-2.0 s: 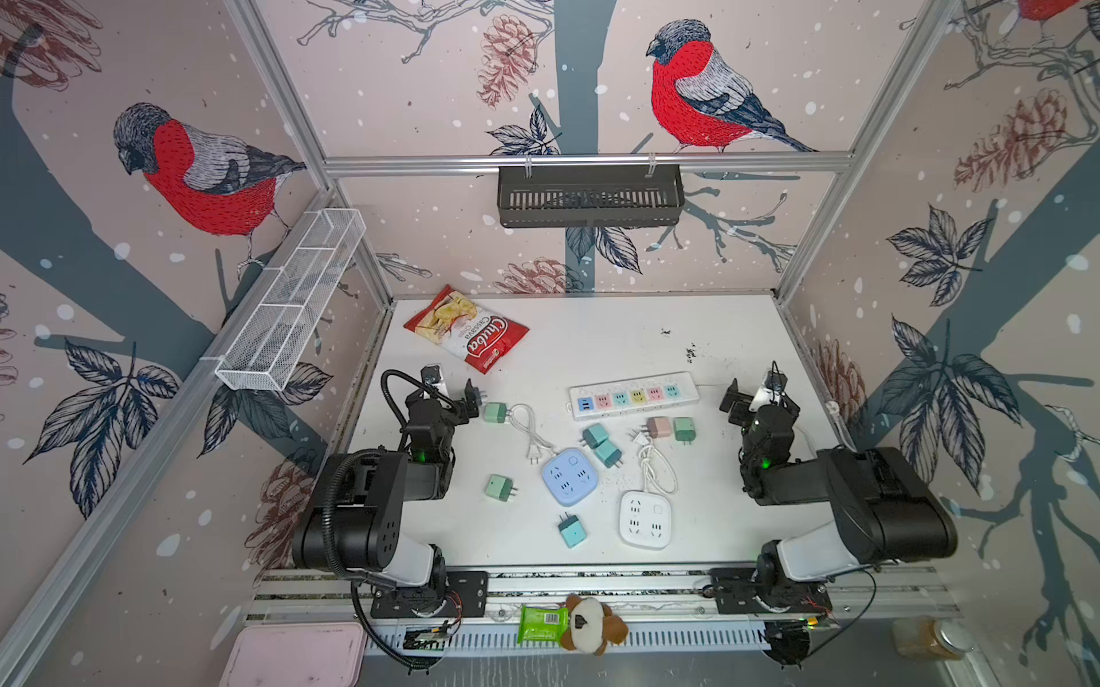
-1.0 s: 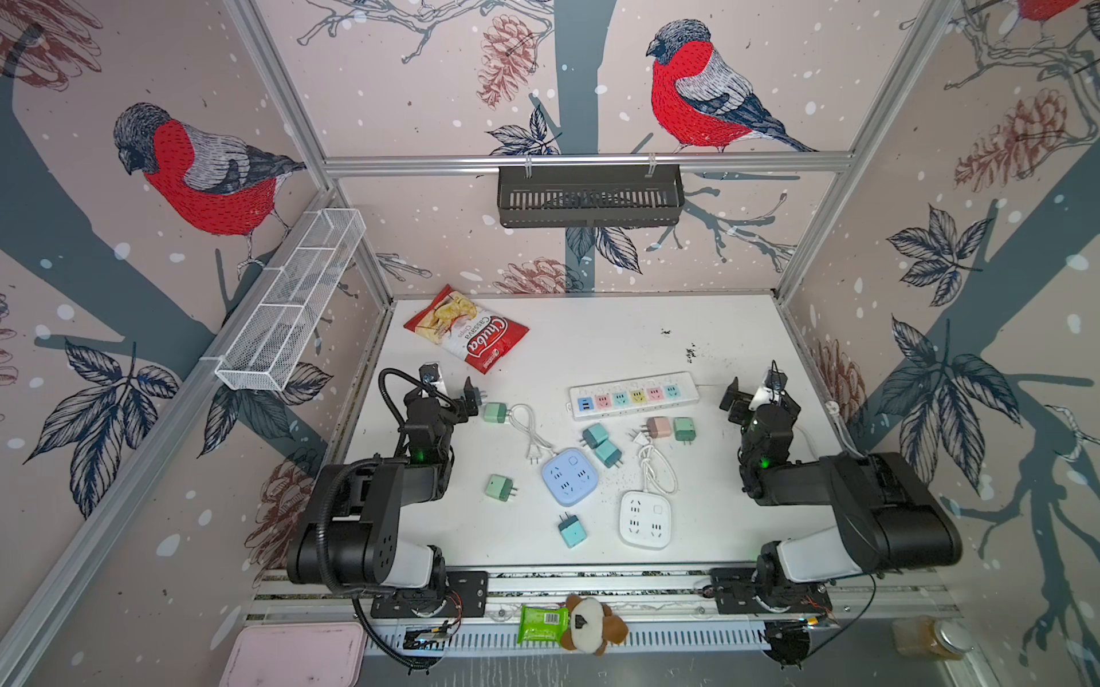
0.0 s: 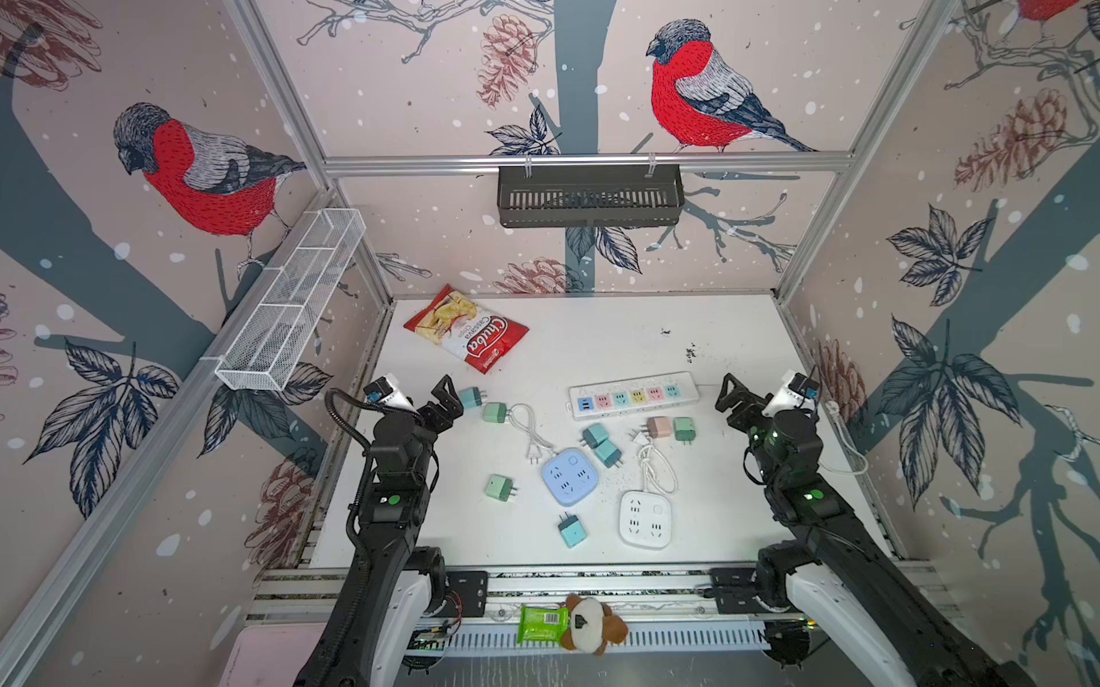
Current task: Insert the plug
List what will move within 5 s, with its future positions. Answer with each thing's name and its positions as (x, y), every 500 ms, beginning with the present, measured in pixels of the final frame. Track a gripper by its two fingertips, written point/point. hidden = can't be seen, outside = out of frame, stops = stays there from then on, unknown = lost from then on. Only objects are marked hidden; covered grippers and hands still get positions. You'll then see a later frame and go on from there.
robot's left gripper: (411, 398)/(448, 378) (471, 387)/(504, 377) (527, 386)/(562, 381) (550, 386)/(585, 381) (554, 385)/(589, 380) (553, 388)/(588, 382) (545, 393)/(580, 386) (486, 387)/(527, 378) (435, 429)/(479, 415) stops
robot's right gripper: (727, 376)/(766, 395) (702, 397)/(730, 411) (693, 392)/(718, 406) (679, 392)/(703, 404) (683, 378)/(707, 390) (669, 382)/(690, 392) (664, 388)/(685, 397) (660, 411)/(681, 416) (685, 427)/(708, 435) (673, 430)/(694, 436) (674, 428)/(697, 434)

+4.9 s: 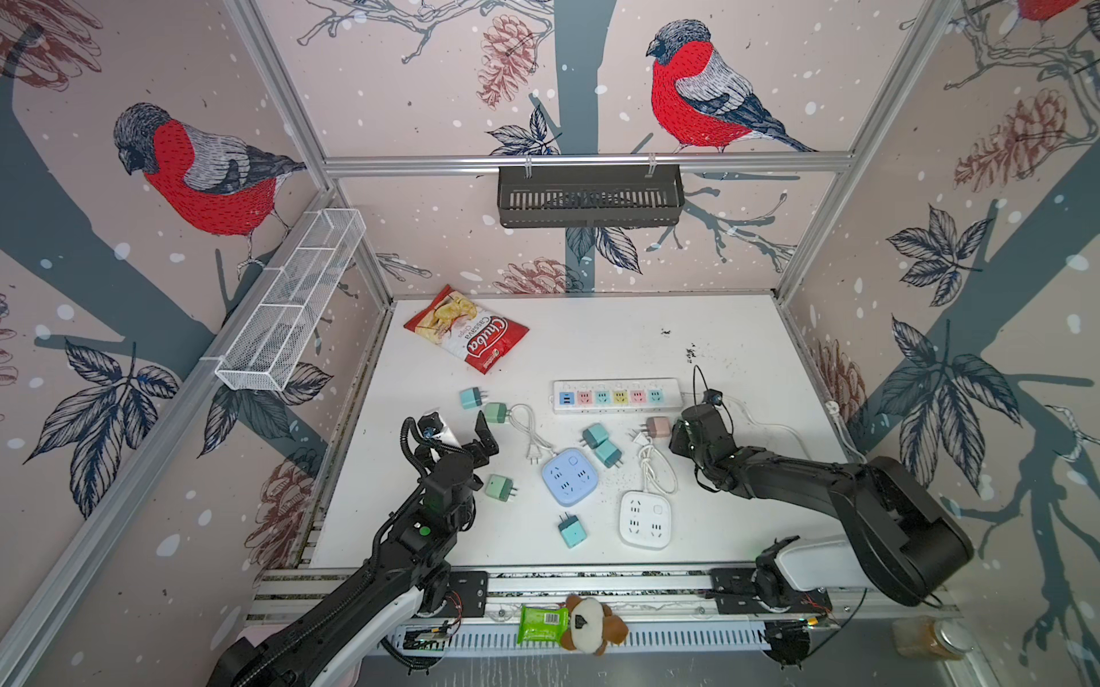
green plug adapter: hidden hidden hidden (676, 407) (671, 413) (665, 420) (659, 428) (652, 435) (648, 436) (627, 415) hidden
robot's left gripper: (437, 428)/(480, 413) (437, 428)/(480, 413) (443, 421)/(487, 408) (486, 390)/(527, 394) (526, 389)/(557, 411) (587, 401)/(611, 426) (624, 411)/(644, 434) (653, 420)/(665, 433) (657, 423)/(664, 431) (629, 402)/(639, 409) (607, 393)/(618, 399)
robot's right gripper: (674, 428)/(696, 435) (674, 425)/(692, 429) (673, 422)/(690, 426) (663, 409)/(681, 408) (657, 412)/(676, 404) (646, 424)/(664, 412) (641, 437)/(658, 422) (642, 438)/(659, 424) (640, 439)/(663, 421) (673, 413)/(713, 393) (699, 392)/(741, 392)

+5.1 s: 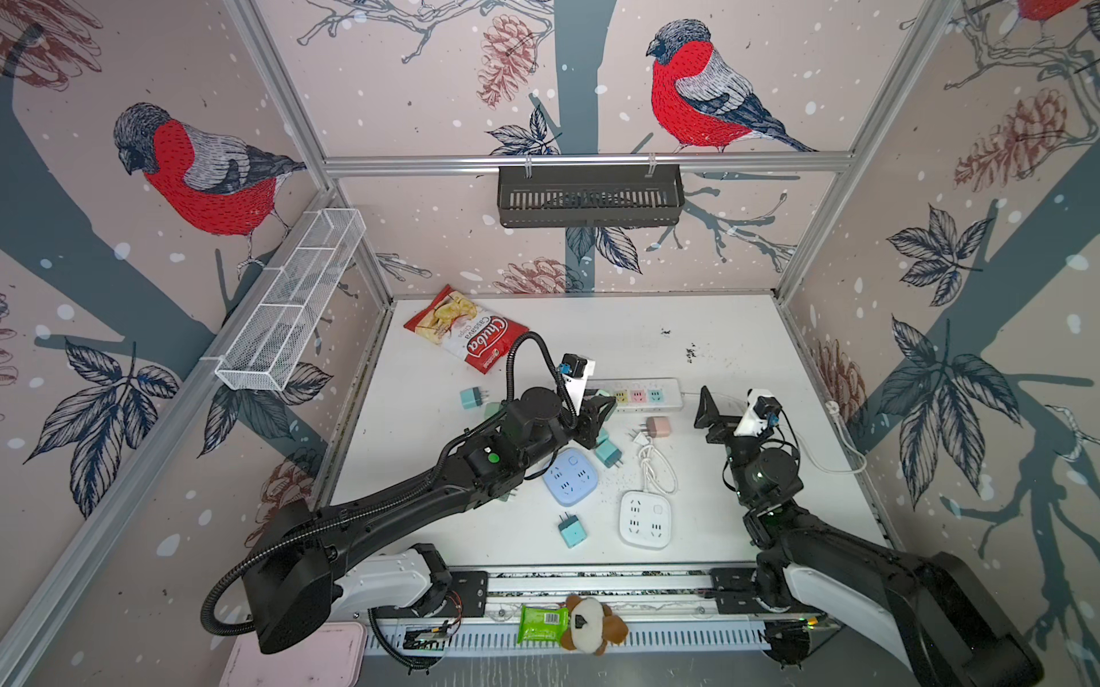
robot's left gripper: (603, 393)/(614, 399) (591, 358)/(602, 368) (623, 343)/(630, 355) (646, 355)/(651, 366) (660, 362)/(663, 372) (666, 376)/(669, 386) stops
robot's right gripper: (704, 388)/(748, 391) (745, 377)/(778, 398) (735, 376)/(766, 394) stops

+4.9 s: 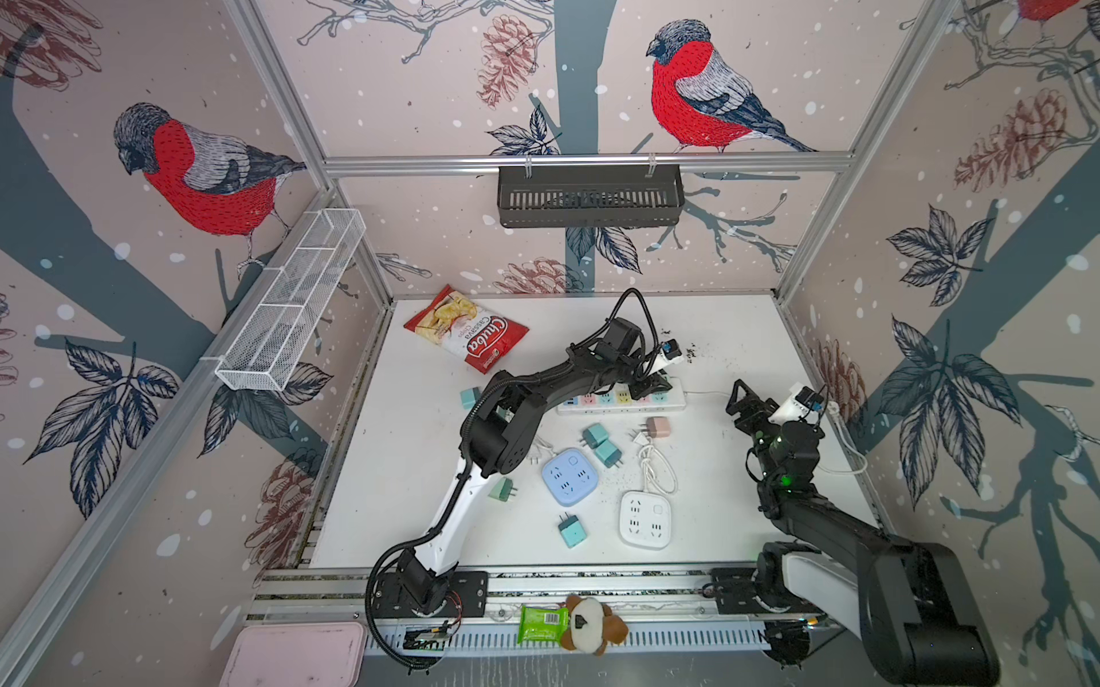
robot's left gripper: (668, 378)/(671, 388) (667, 382)/(670, 391) (670, 386)/(674, 394) (667, 387)/(671, 396) (650, 378)/(664, 405) (586, 355)/(620, 387) (518, 348)/(563, 367) (518, 342)/(565, 361) (531, 317)/(577, 333) (556, 311)/(599, 330) (555, 311)/(598, 332)
robot's right gripper: (738, 382)/(767, 400) (739, 382)/(767, 399) (739, 382)/(767, 400) (747, 382)/(775, 405) (748, 382)/(778, 407) (718, 365)/(752, 386) (679, 382)/(715, 397) (667, 401)/(701, 413) (660, 401)/(693, 411) (655, 409)/(687, 418) (647, 411)/(678, 419)

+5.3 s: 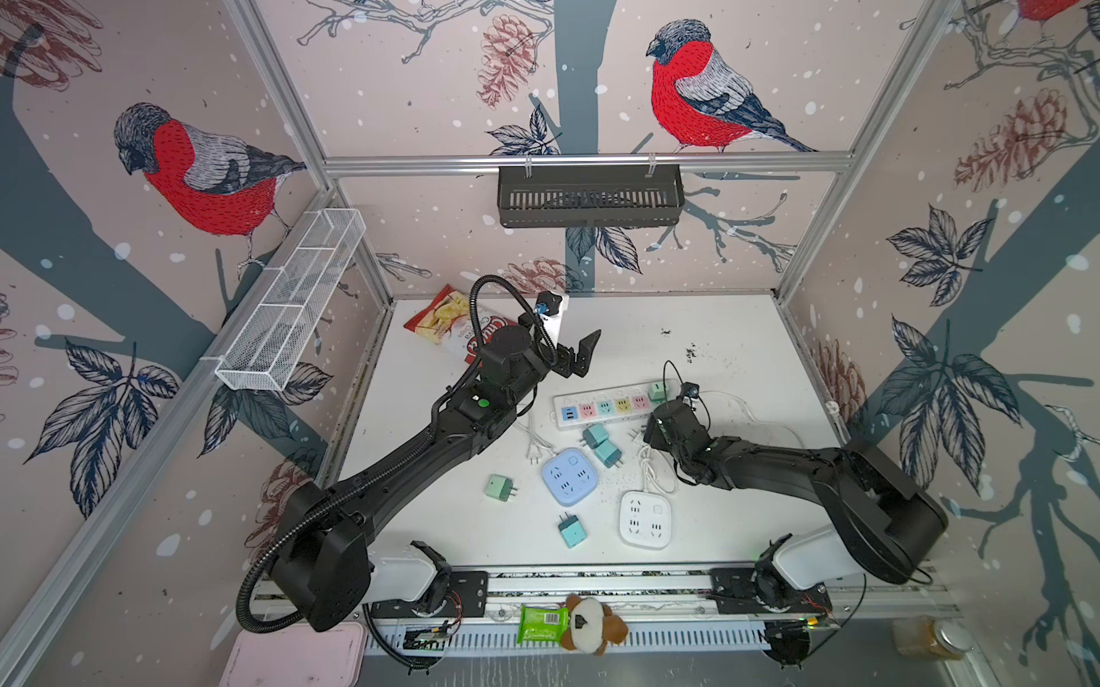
pink plug adapter: hidden hidden hidden hidden hidden hidden hidden hidden (676, 390) (662, 377) (657, 373)
robot's left gripper: (556, 312)/(598, 332) (557, 309)/(600, 329) (557, 312)/(599, 332) (557, 313)/(599, 332) (557, 313)/(599, 333) (555, 313)/(597, 332) (557, 312)/(599, 328) (566, 316)/(606, 334) (573, 318)/(611, 339) stops
robot's right gripper: (650, 420)/(682, 428) (666, 429)/(695, 438) (657, 421)/(689, 432) (655, 423)/(689, 433) (670, 435)/(698, 443) (663, 430)/(691, 437) (667, 430)/(686, 434) (669, 424)/(687, 428) (663, 386)/(683, 385) (650, 378)/(669, 372) (635, 368)/(655, 358)

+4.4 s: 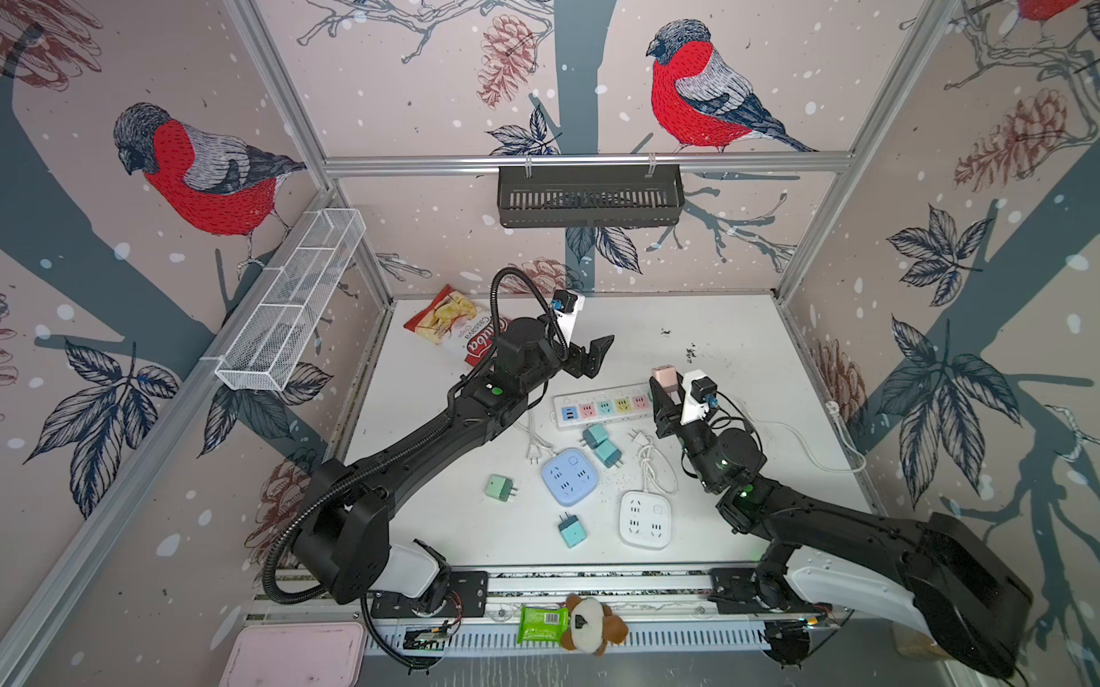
robot's left gripper: (576, 317)/(612, 337) (580, 314)/(615, 332) (580, 315)/(614, 333) (590, 320)/(621, 339) (607, 324)/(634, 345) (610, 331)/(636, 353) (633, 338)/(652, 362) (650, 351)/(656, 359) (626, 341)/(633, 349) (616, 361)/(622, 371) (632, 373)/(636, 384)
robot's right gripper: (652, 379)/(672, 373) (636, 370)/(656, 361) (638, 372)/(658, 362) (636, 370)/(656, 360) (635, 370)/(655, 359) (635, 369)/(655, 358) (636, 366)/(656, 355) (633, 363)/(653, 353) (633, 379)/(674, 355) (676, 372)/(724, 362) (722, 370)/(766, 382)

